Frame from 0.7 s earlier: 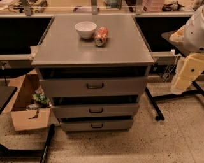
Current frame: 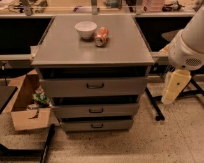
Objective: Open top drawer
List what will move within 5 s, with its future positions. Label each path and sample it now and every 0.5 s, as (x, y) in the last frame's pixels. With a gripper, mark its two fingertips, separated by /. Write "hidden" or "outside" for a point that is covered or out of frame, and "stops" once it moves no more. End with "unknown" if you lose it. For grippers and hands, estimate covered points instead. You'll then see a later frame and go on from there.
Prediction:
robot gripper: (159, 52)/(166, 102) (143, 73)/(153, 116) (135, 79)/(147, 119) (131, 77)/(143, 115) (126, 74)/(138, 109) (124, 74)/(134, 105) (123, 75)/(130, 101) (122, 77)/(126, 95) (123, 80)/(125, 89) stops

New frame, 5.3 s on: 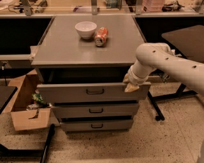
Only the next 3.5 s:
gray drawer with black handle: (94, 88) (94, 87) (94, 87) (94, 87) (94, 88) (94, 94) (94, 97) (94, 96)
robot gripper: (123, 81)/(126, 91) (124, 76)/(132, 101) (123, 75)/(134, 107) (123, 78)/(134, 109) (122, 81)/(131, 110) (121, 92)/(126, 108) (121, 96)/(125, 106) (121, 95)/(125, 106)

